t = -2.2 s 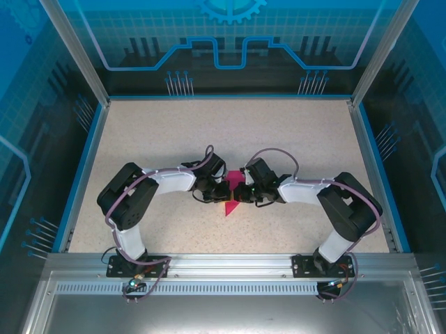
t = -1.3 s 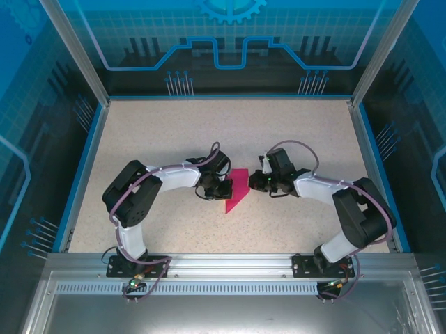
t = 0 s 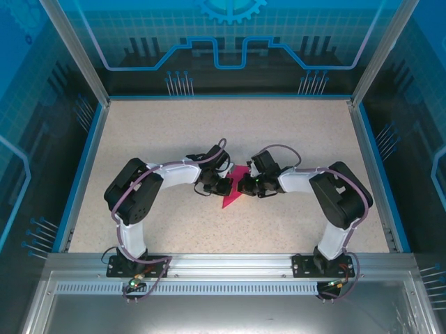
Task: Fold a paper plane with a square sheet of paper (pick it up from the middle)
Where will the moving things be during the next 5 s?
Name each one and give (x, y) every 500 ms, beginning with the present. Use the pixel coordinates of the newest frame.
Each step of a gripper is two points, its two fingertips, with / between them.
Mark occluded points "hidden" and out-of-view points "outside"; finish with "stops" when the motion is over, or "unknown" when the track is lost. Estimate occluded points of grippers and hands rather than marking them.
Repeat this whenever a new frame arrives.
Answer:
robot's left gripper: (227, 194)/(227, 194) (225, 191)/(225, 191) (228, 202)/(228, 202) (230, 203)/(230, 203) (226, 205)/(227, 205) (215, 207)/(215, 207) (211, 203)/(211, 202) (229, 202)/(229, 202) (227, 203)/(227, 203) (220, 203)/(220, 203) (213, 206)/(213, 206)
robot's right gripper: (238, 190)/(238, 190) (236, 197)/(236, 197) stops

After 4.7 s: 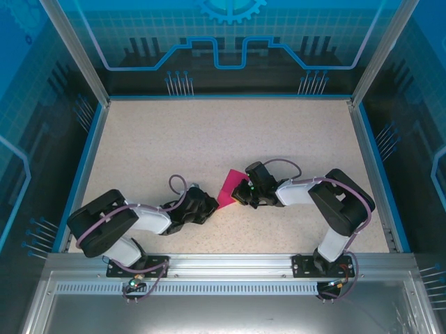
folded pink paper: (233, 189) (232, 188) (224, 185) (227, 185) (229, 184) (229, 184) (229, 184) (229, 183) (228, 183) (229, 182) (244, 179)
robot's left gripper: (216, 205)/(216, 205) (212, 205)/(213, 205) (220, 197)/(220, 197) (220, 203)/(220, 203) (220, 202)/(220, 202) (224, 204)/(224, 204) (224, 204)/(225, 203) (225, 195)/(226, 194) (219, 192)/(222, 191) (213, 191)/(220, 188) (207, 187)/(222, 182)
robot's right gripper: (235, 199)/(235, 199) (234, 197)/(234, 197) (229, 192)/(229, 192) (233, 191)/(233, 191) (229, 197)/(229, 197) (229, 197)/(229, 197) (240, 188)/(241, 188) (245, 180)/(253, 183) (236, 188)/(242, 191) (236, 188)/(236, 188) (249, 176)/(249, 176)

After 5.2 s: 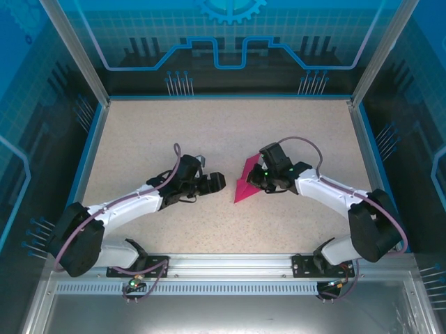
folded pink paper: (250, 178) (249, 178) (244, 181) (242, 183) (243, 184) (245, 185) (246, 187) (247, 187) (247, 184) (249, 183) (251, 184)
robot's left gripper: (205, 187)/(223, 182) (216, 185)/(233, 190) (227, 184)/(238, 194) (232, 187)/(237, 192) (234, 188)/(237, 191) (235, 189)/(239, 195) (238, 192)/(240, 194) (237, 194)/(239, 195) (234, 187)/(235, 189) (241, 196)/(242, 198) (243, 196)/(246, 198)
robot's right gripper: (249, 181)/(249, 181) (249, 182)/(249, 182) (244, 179)/(244, 179) (245, 183)/(245, 183) (244, 180)/(249, 185) (243, 183)/(245, 184) (241, 177)/(251, 186) (246, 176)/(258, 183) (254, 169)/(266, 176) (259, 173)/(272, 181) (264, 180)/(277, 188)

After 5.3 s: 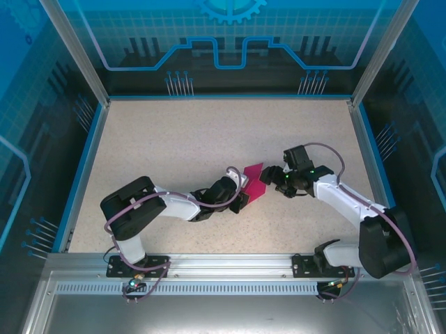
robot's left gripper: (241, 193)/(247, 196) (239, 193)/(246, 196) (240, 193)/(245, 195) (239, 186)/(239, 186) (234, 191)/(234, 191) (235, 192)/(239, 195) (238, 195)/(240, 196) (241, 199)/(242, 199) stops
robot's right gripper: (263, 180)/(276, 188) (257, 177)/(269, 186) (256, 178)/(269, 187) (259, 177)/(272, 186) (260, 177)/(269, 184) (253, 188)/(258, 191) stops

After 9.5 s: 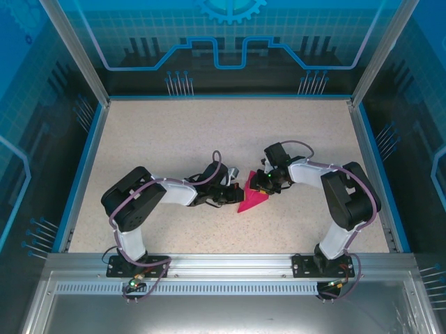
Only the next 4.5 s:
robot's left gripper: (244, 198)/(244, 198) (246, 195)/(247, 195) (246, 195)/(248, 195) (245, 192)/(250, 191) (246, 194)/(250, 194) (248, 196)/(252, 195) stops
robot's right gripper: (252, 189)/(258, 191) (253, 188)/(260, 191) (256, 189)/(264, 191) (256, 189)/(264, 191) (256, 189)/(264, 191) (256, 189)/(264, 192) (256, 189)/(264, 192) (258, 191)/(265, 193) stops

